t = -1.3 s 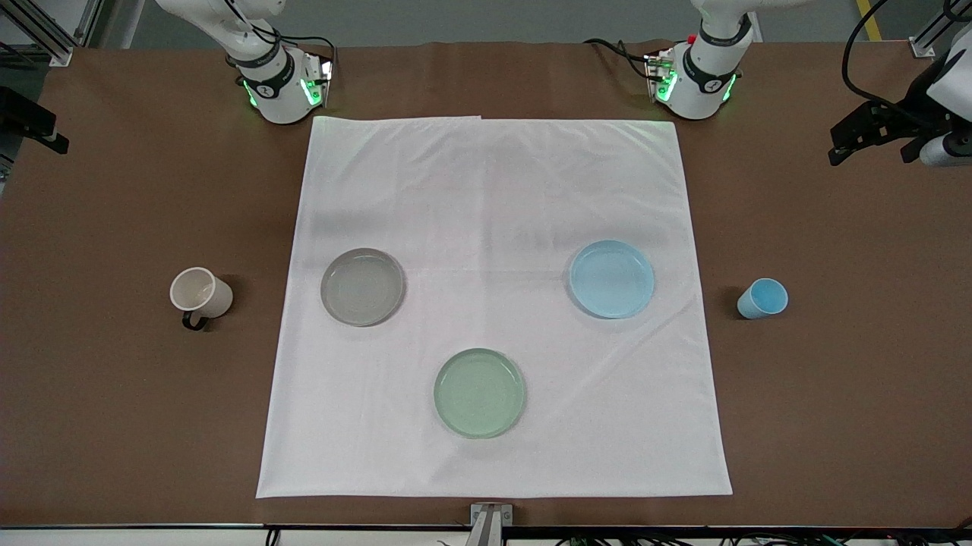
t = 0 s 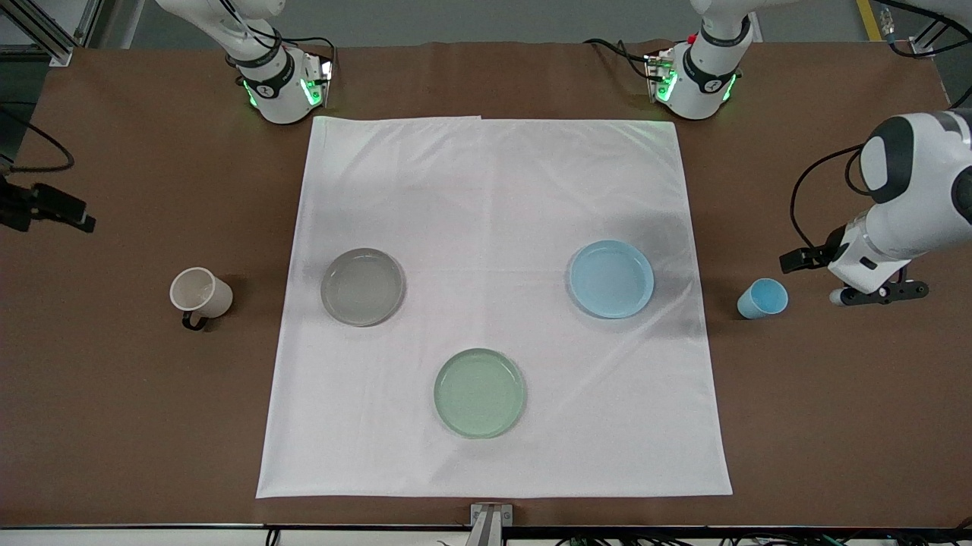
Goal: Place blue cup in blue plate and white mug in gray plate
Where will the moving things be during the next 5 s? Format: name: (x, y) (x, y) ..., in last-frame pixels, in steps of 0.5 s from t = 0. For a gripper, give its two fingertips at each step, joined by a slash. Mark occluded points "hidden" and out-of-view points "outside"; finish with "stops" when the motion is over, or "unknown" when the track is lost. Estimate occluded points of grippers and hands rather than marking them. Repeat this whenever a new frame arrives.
white mug with black handle: (200, 296) (200, 296) (200, 296) (201, 296) (204, 294) (207, 293) (248, 286) (308, 275) (355, 268) stops
blue cup: (762, 299) (762, 299) (762, 299) (733, 295) (681, 282) (630, 270) (612, 266) stops
robot's left gripper: (786, 269)/(832, 263) (770, 289)/(800, 285) (770, 299)/(777, 298) (744, 293)/(746, 293) (662, 263)/(663, 262) (627, 263)/(631, 262) (617, 280)/(643, 277) (689, 295)/(736, 284) (772, 281)/(828, 272) (809, 220)/(876, 214) (810, 168)/(875, 162)
robot's right gripper: (32, 226)/(92, 227) (111, 292)/(161, 293) (140, 319)/(181, 324) (164, 318)/(199, 325) (182, 311)/(207, 317) (193, 313)/(200, 315) (220, 312)/(228, 313) (307, 299)/(314, 301) (343, 285)/(351, 288) (342, 289)/(349, 292) (315, 293)/(345, 306)

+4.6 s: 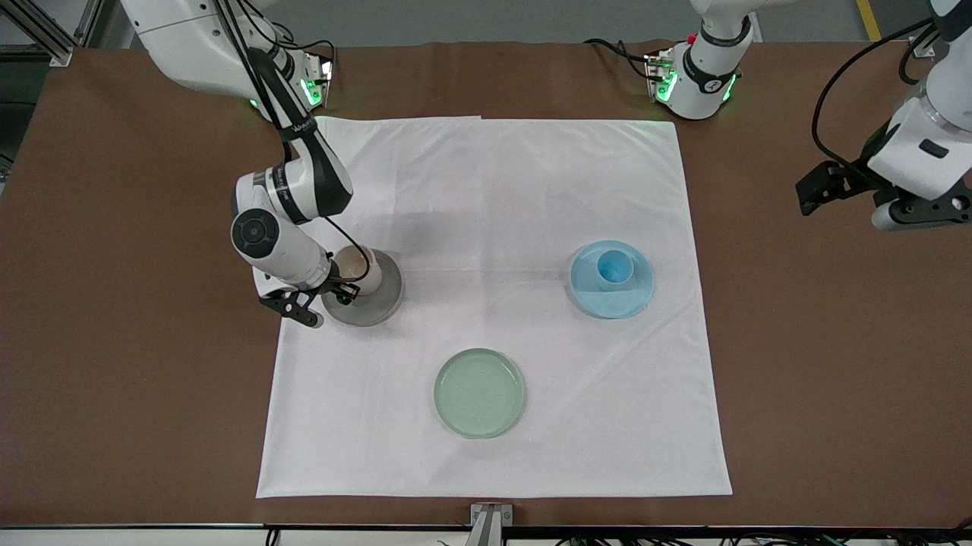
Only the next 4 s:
robot's left gripper: (806, 210)/(872, 204) (809, 164)/(874, 158) (802, 149)/(867, 145) (807, 148)/(873, 144) (807, 150)/(872, 145) stops
robot's right gripper: (341, 289)/(349, 293) (301, 294)/(336, 308) (142, 310)/(189, 316) (61, 291)/(115, 296) (61, 278)/(115, 282) (78, 243)/(134, 244) (51, 204)/(109, 205) (32, 179)/(93, 180) (24, 168)/(86, 169)

